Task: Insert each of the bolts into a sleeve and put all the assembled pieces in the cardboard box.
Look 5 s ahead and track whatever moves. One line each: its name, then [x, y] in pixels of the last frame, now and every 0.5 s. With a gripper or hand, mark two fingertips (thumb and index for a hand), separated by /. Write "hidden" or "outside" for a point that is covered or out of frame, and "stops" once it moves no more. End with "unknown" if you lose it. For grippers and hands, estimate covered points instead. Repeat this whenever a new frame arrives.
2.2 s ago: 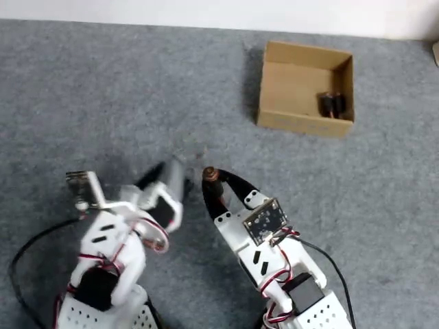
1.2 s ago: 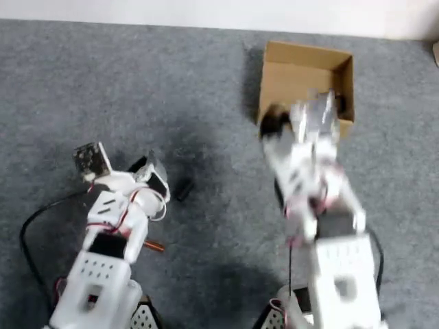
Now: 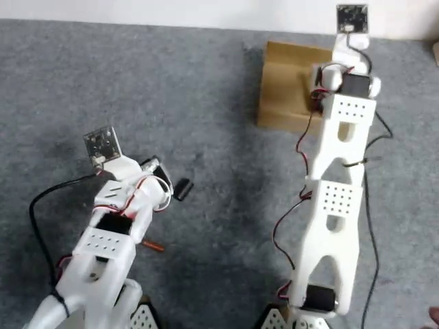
left gripper: [148, 162]/[155, 158] [148, 162]/[155, 158] [128, 154]/[134, 150] [76, 176]/[85, 173] [74, 206]/[84, 202] [117, 217]/[126, 214] [121, 228]/[134, 223] [130, 237]/[169, 214] [130, 241]/[173, 217] [126, 243]/[158, 221] [129, 245]/[156, 230]
right gripper: [313, 96]/[338, 96] [325, 86]/[353, 87] [300, 27]/[357, 24] [243, 163]/[291, 130] [204, 223]/[239, 184] [195, 219]/[231, 183] stops

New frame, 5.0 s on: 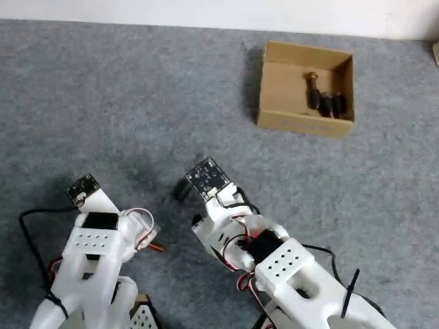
copper bolt: [139, 239] [134, 241] [129, 236] [122, 194] [85, 177] [55, 163] [55, 163] [55, 162] [55, 162] [56, 163] [77, 145]
left gripper: [129, 245]/[156, 230] [131, 244]/[139, 237] [126, 240]/[134, 233] [120, 199]/[129, 194] [84, 181]/[93, 176] [55, 167]/[64, 162] [54, 167]/[63, 161] [54, 167]/[63, 161] [54, 167]/[63, 161] [55, 167]/[64, 162] [77, 149]/[86, 144]
right gripper: [196, 219]/[231, 184] [196, 219]/[231, 184] [196, 219]/[231, 184] [196, 219]/[231, 184] [189, 201]/[228, 181] [182, 187]/[222, 181] [174, 187]/[208, 188] [172, 188]/[202, 193] [174, 187]/[195, 193] [177, 185]/[193, 191] [186, 180]/[201, 181]

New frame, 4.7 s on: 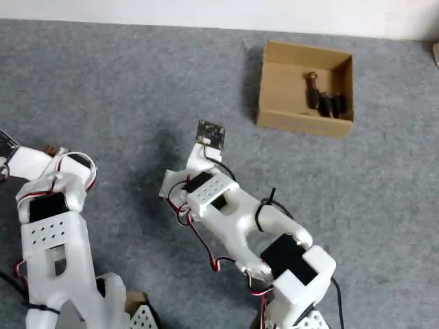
copper bolt: [57, 164] [91, 132] [125, 100] [169, 129] [190, 147] [191, 153] [197, 167] [201, 176] [204, 183] [207, 188] [209, 188]
black sleeve: hidden hidden [213, 167] [208, 183] [201, 189] [204, 188] [204, 189] [205, 189] [206, 189] stops
left gripper: [56, 168]/[65, 162] [90, 136]/[100, 132] [124, 105]/[134, 102] [168, 130]/[180, 128] [188, 148]/[200, 148] [188, 154]/[201, 152] [194, 167]/[207, 167] [195, 173]/[212, 174] [195, 177]/[217, 179] [194, 178]/[221, 182] [184, 169]/[207, 173]
right gripper: [178, 184]/[193, 190] [191, 178]/[206, 176] [204, 171]/[219, 162] [200, 187]/[214, 177] [193, 192]/[207, 181] [196, 190]/[209, 179] [196, 191]/[210, 182] [196, 191]/[211, 181] [197, 190]/[212, 179] stops

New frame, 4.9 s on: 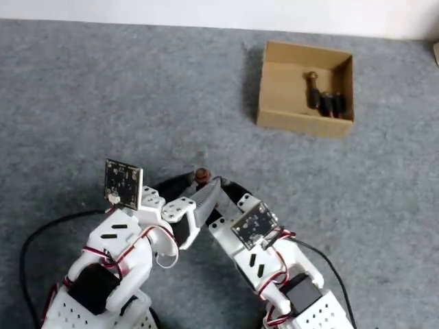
copper bolt: [209, 188] [209, 186] [241, 173] [286, 98] hidden hidden [300, 99] stops
black sleeve: [209, 188] [209, 187] [240, 174] [285, 99] hidden hidden [300, 99] stops
left gripper: [193, 173]/[219, 178] [147, 154]/[158, 151] [150, 146]/[155, 143] [145, 143]/[150, 141] [144, 143]/[149, 141] [144, 143]/[149, 141] [144, 143]/[149, 141] [143, 187]/[149, 185] [141, 225]/[148, 223] [137, 230]/[144, 229] [141, 236]/[148, 235]
right gripper: [199, 188]/[213, 178] [200, 186]/[213, 176] [229, 172]/[244, 165] [273, 99]/[290, 94] [293, 83]/[309, 83] [297, 93]/[316, 96] [302, 86]/[328, 89] [346, 48]/[390, 61] [384, 52]/[438, 77] [353, 177]/[426, 203] [310, 210]/[391, 220]
human hand: outside outside outside [399, 325]/[423, 304] [361, 314]/[380, 302] outside outside outside outside outside outside

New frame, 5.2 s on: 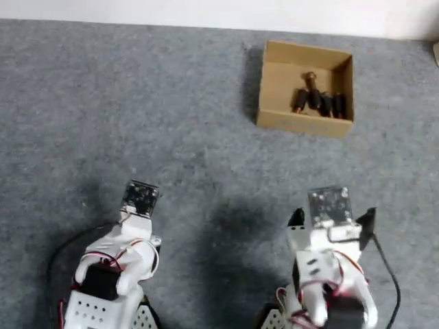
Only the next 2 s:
left gripper: [145, 239]/[152, 239] [143, 239]/[150, 239] [142, 238]/[149, 238] [134, 236]/[141, 236] [134, 236]/[141, 236]
right gripper: [300, 209]/[374, 209] [295, 219]/[363, 226] [290, 229]/[352, 243] stops

